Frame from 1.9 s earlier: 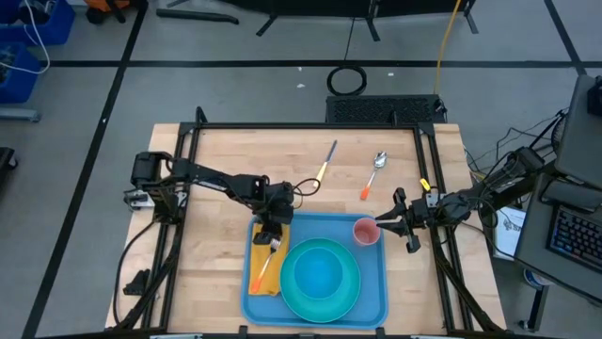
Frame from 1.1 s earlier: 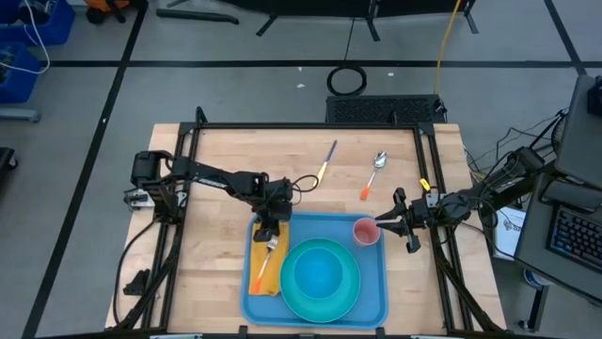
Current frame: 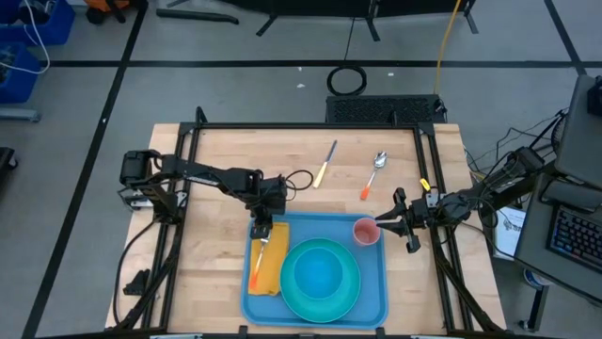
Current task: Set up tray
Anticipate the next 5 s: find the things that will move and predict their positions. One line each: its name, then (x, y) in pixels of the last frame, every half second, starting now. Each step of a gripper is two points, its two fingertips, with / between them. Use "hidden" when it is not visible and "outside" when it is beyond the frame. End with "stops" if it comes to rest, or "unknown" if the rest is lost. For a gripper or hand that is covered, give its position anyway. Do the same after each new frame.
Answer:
robot's left gripper: (271, 226)/(271, 227) (269, 227)/(269, 228) (268, 226)/(268, 226) (267, 224)/(267, 224) (263, 226)/(263, 227) (263, 226)/(264, 229) (262, 219)/(265, 229) (281, 193)/(284, 202) (299, 175)/(300, 182) (321, 163)/(323, 170) (323, 156)/(325, 164)

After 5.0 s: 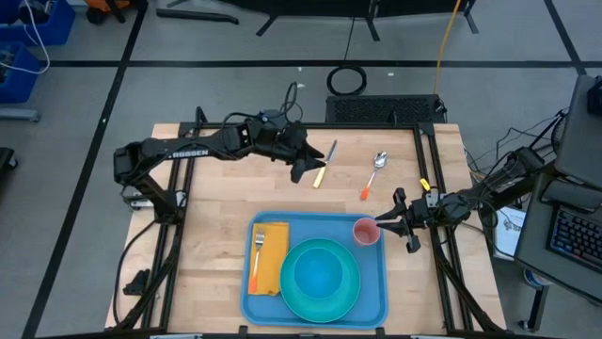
robot's left gripper: (323, 156)/(325, 164) (321, 168)/(321, 176) (310, 178)/(306, 188) (284, 183)/(279, 193) (272, 186)/(268, 196) (272, 193)/(267, 203) stops
robot's right gripper: (376, 225)/(375, 221) (384, 216)/(383, 211) (372, 190)/(373, 186) (361, 168)/(370, 161) (354, 159)/(365, 158) (362, 169)/(375, 171) (363, 176)/(376, 178) (365, 177)/(379, 179) (367, 174)/(379, 175) (370, 179)/(379, 180) (373, 179)/(377, 180)

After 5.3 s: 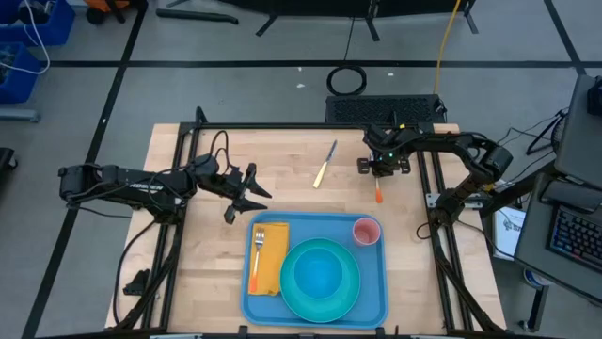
spoon with orange handle: (377, 176) (375, 175) (366, 162) (349, 153) (325, 165) (308, 180) (301, 183) (297, 177) (293, 175) (291, 178) (289, 180)
robot's left gripper: (272, 198)/(268, 208) (271, 206)/(267, 216) (271, 212)/(265, 221) (271, 211)/(265, 221) (271, 212)/(265, 221) (271, 217)/(266, 226) (275, 202)/(273, 212) (272, 186)/(273, 197) (272, 180)/(275, 191) (273, 174)/(278, 185) (276, 175)/(280, 186)
robot's right gripper: (375, 179)/(375, 179) (374, 173)/(374, 173) (368, 164)/(368, 164) (347, 151)/(347, 151) (325, 162)/(325, 162) (303, 180)/(303, 180) (298, 184)/(298, 184) (297, 173)/(297, 173) (293, 170)/(293, 170) (291, 176)/(291, 176) (288, 179)/(288, 179)

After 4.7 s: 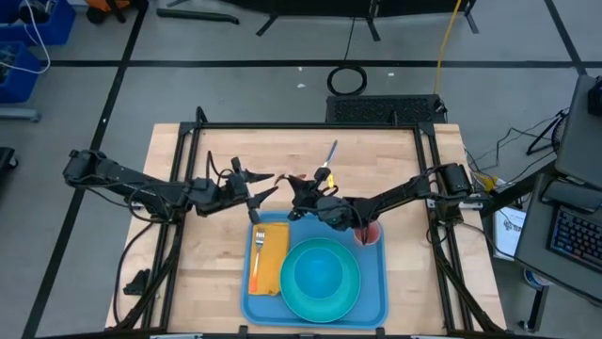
spoon with orange handle: (290, 179) (288, 180) (288, 183) (287, 187) (286, 184) (284, 179) (274, 186) (267, 208) (263, 230) (262, 241) (261, 249)
robot's left gripper: (275, 175)/(279, 186) (276, 175)/(280, 186) (277, 177)/(278, 179) (277, 177)/(277, 177) (276, 174)/(276, 174) (274, 166)/(274, 166) (269, 165)/(269, 165) (265, 180)/(265, 180) (263, 197)/(263, 197) (271, 221)/(271, 221) (267, 224)/(267, 224)
robot's right gripper: (290, 177)/(290, 177) (287, 179)/(287, 179) (287, 181)/(287, 181) (285, 184)/(286, 182) (283, 194)/(286, 188) (293, 191)/(297, 186) (305, 197)/(309, 192) (335, 191)/(340, 186) (335, 194)/(339, 189) stops

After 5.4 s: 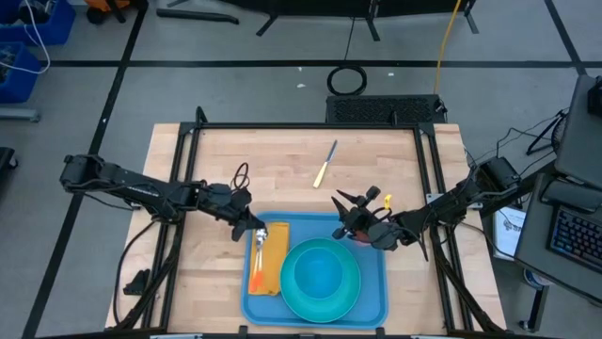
robot's left gripper: (264, 226)/(264, 226) (265, 225)/(266, 225) (272, 228)/(272, 228) stops

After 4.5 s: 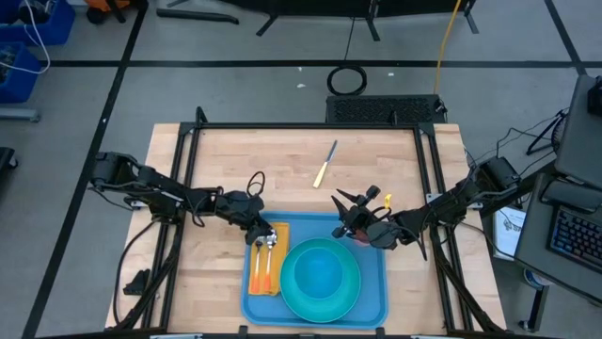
robot's left gripper: (272, 228)/(273, 234) (272, 226)/(274, 232) (279, 221)/(279, 227) (291, 196)/(292, 203) (291, 163)/(294, 170) (301, 159)/(305, 165) (311, 165)/(314, 170) (312, 173)/(316, 178) stops

